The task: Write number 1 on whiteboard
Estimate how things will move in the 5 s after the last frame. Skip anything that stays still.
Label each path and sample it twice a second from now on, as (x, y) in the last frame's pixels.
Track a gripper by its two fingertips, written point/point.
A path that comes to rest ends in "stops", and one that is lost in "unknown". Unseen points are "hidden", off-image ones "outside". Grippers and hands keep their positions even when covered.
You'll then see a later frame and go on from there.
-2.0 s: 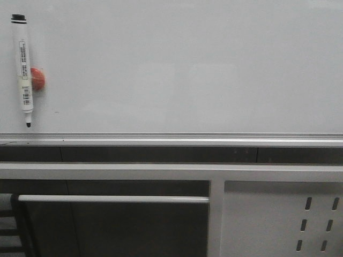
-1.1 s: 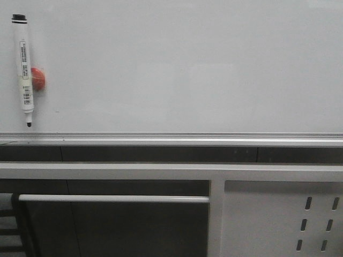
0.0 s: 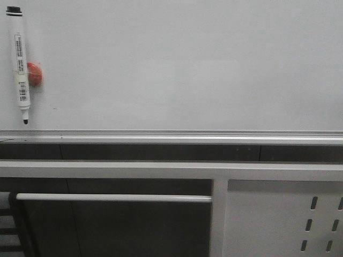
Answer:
white marker with red magnet: (21, 64) (21, 64) (21, 64) (21, 64) (21, 64) (19, 62) (35, 54) (80, 41) (97, 34) (96, 31) (84, 8)
robot's left gripper: outside outside outside outside/(22, 80) (19, 96)/(43, 95) (21, 106)/(44, 104) (44, 94)/(49, 94) (90, 76)/(94, 81) (105, 73)/(108, 80) (88, 96)/(90, 102) (82, 72)/(84, 79)

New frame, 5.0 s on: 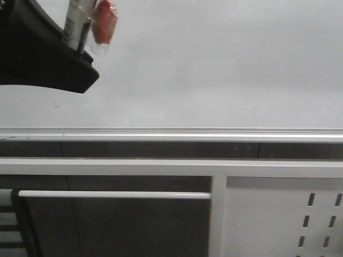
white marker with red magnet: (84, 8) (78, 2) (80, 4) (78, 5) (102, 6) hidden hidden (193, 2) (182, 2) (189, 5) (191, 7)
robot's left gripper: (82, 72)/(84, 79) (82, 56)/(84, 62) (81, 58)/(83, 64) (61, 14)/(69, 34) outside stops

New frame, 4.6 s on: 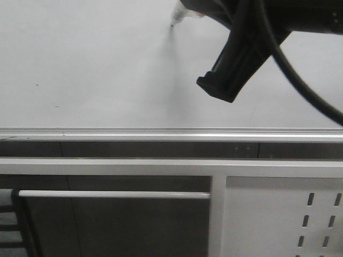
white marker with red magnet: (192, 6) (191, 7) (189, 8) (189, 12) (191, 22) (193, 33) hidden hidden hidden hidden hidden
robot's right gripper: outside outside outside outside (217, 73)/(222, 64) (216, 56)/(221, 46) outside outside stops

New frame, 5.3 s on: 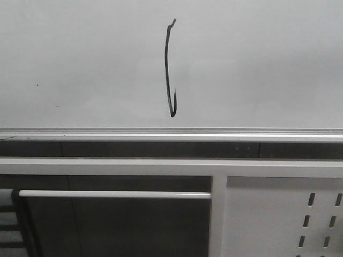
white marker with red magnet: hidden hidden hidden hidden hidden hidden hidden (56, 4) (68, 9) (86, 16) (91, 18)
robot's left gripper: outside outside outside outside outside outside outside outside (72, 15)/(79, 13) (84, 45)/(91, 43) (95, 42)/(102, 41)

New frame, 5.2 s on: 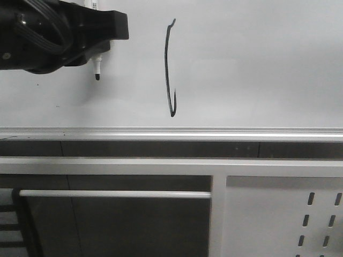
robot's left gripper: (95, 42)/(102, 41) (94, 43)/(103, 41) (87, 46)/(105, 42) (77, 37)/(107, 30) outside outside stops

